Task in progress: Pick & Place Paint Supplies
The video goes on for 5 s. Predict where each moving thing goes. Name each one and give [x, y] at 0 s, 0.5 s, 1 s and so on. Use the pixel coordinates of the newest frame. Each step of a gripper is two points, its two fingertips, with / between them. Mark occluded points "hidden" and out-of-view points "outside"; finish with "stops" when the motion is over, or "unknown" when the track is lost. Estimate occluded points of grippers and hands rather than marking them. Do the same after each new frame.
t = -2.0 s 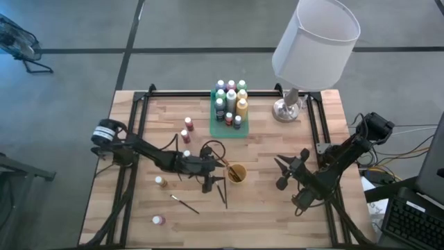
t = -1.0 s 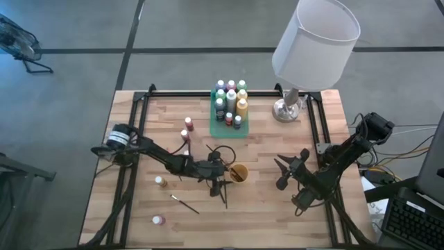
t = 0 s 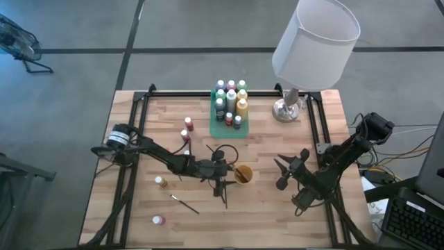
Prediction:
robot's left gripper: [237, 171]/[238, 182] [239, 170]/[239, 182] [241, 170]/[241, 182] [242, 169]/[242, 181] [242, 169]/[242, 181] [231, 162]/[230, 173] [232, 161]/[230, 172] [234, 163]/[231, 173] [235, 165]/[233, 175] [233, 167]/[231, 174] [231, 166]/[230, 173]

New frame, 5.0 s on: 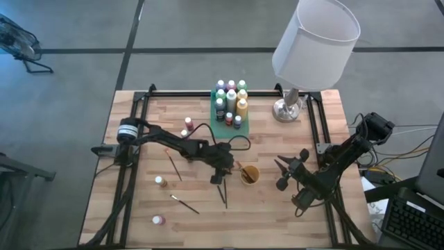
thin dark paintbrush: hidden hidden hidden hidden hidden hidden hidden hidden [226, 152] [227, 163] [225, 174]
robot's left gripper: [231, 166]/[230, 173] [230, 167]/[229, 172] [229, 168]/[229, 170] [229, 169]/[228, 170] [229, 169]/[229, 169] [226, 160]/[226, 160] [230, 151]/[230, 151] [230, 149]/[230, 149] [234, 157]/[234, 157] [232, 167]/[232, 167] [225, 175]/[225, 175]
robot's right gripper: [274, 160]/[277, 157] [275, 159]/[276, 157] [275, 159]/[277, 157] [274, 160]/[277, 156] [273, 161]/[278, 156] [274, 161]/[277, 156] [275, 160]/[277, 157] [274, 159]/[275, 157] [268, 162]/[272, 157] [257, 180]/[261, 170] [239, 189]/[242, 177]

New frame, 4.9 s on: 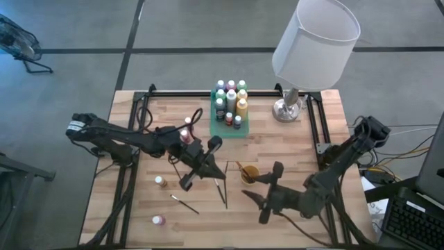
thin dark paintbrush: [225, 174] [225, 174] [225, 174] [224, 174] [227, 173] [237, 173] [246, 172] stops
robot's left gripper: [225, 176]/[225, 176] [224, 175]/[224, 175] [224, 176]/[224, 176] [224, 176]/[224, 176] [224, 175]/[223, 176] [214, 137]/[214, 146] [212, 140]/[212, 148] [210, 145]/[211, 151] stops
robot's right gripper: [243, 189]/[246, 177] [228, 184]/[230, 174] [223, 179]/[224, 168] [222, 174]/[222, 169] [222, 170]/[222, 170] [240, 172]/[240, 172] [249, 169]/[249, 169] [249, 163]/[249, 163] [247, 164]/[247, 164] [243, 169]/[243, 169] [244, 169]/[244, 169]

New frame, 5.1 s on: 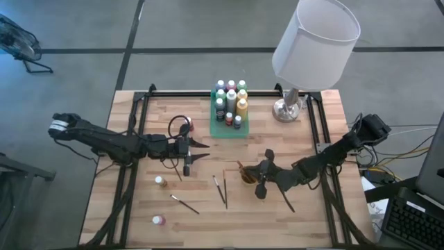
black paintbrush with silver ferrule: [219, 190] [219, 190] [219, 190] [219, 190] [219, 190] [219, 190] [219, 190] [219, 190] [223, 183] [216, 183] [223, 181]
robot's left gripper: [209, 146]/[210, 153] [209, 146]/[210, 153] [209, 147]/[209, 154] [208, 161]/[207, 167] [211, 169]/[209, 175] [214, 172]/[212, 178] [216, 175]/[214, 180] [216, 176]/[214, 179] [212, 177]/[212, 178] [205, 177]/[205, 177] [213, 176]/[213, 176]
robot's right gripper: [244, 169]/[244, 169] [244, 172]/[246, 165] [253, 169]/[256, 158] [257, 167]/[260, 155] stops

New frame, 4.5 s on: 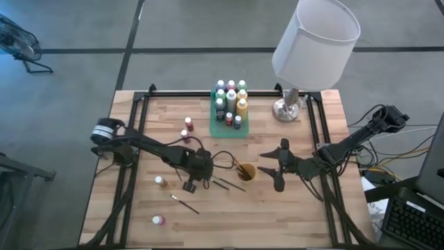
black paintbrush with silver ferrule: [216, 183] [223, 181] [230, 180] [233, 175] [234, 168] [233, 162] [231, 155] [234, 159] [244, 165] [248, 167] [249, 168]
robot's left gripper: [205, 177]/[205, 177] [213, 176]/[213, 176] [216, 175]/[216, 175] [222, 173]/[222, 173] [222, 168]/[222, 168] [221, 161]/[221, 161] [214, 150]/[214, 150] [218, 154]/[218, 154] [228, 159]/[228, 159] [230, 169]/[230, 169] [232, 170]/[232, 170]
robot's right gripper: [258, 167]/[260, 156] [258, 168]/[260, 155] [258, 169]/[261, 155] [250, 186]/[251, 172] [243, 174]/[246, 168] [238, 181]/[241, 176] [238, 195]/[240, 183] [233, 181]/[234, 171] [237, 177]/[238, 167] [236, 173]/[238, 163] [237, 171]/[238, 165]

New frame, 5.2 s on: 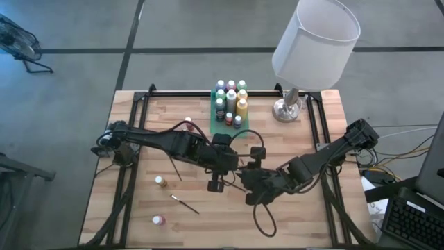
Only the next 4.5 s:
robot's left gripper: [232, 169]/[232, 169] [226, 160]/[226, 163] [218, 151]/[218, 156] [215, 158]/[215, 163] [219, 162]/[218, 168] [232, 177]/[230, 183] [238, 182]/[236, 188] [239, 180]/[237, 186] [242, 182]/[238, 192] [240, 181]/[235, 194]
robot's right gripper: [237, 170]/[237, 167] [238, 168]/[239, 165] [249, 169]/[250, 166] [251, 170]/[251, 167] [246, 182]/[246, 179] [238, 182]/[238, 179] [238, 185]/[238, 182] [240, 190]/[240, 187] [234, 194]/[234, 191] [235, 195]/[235, 192]

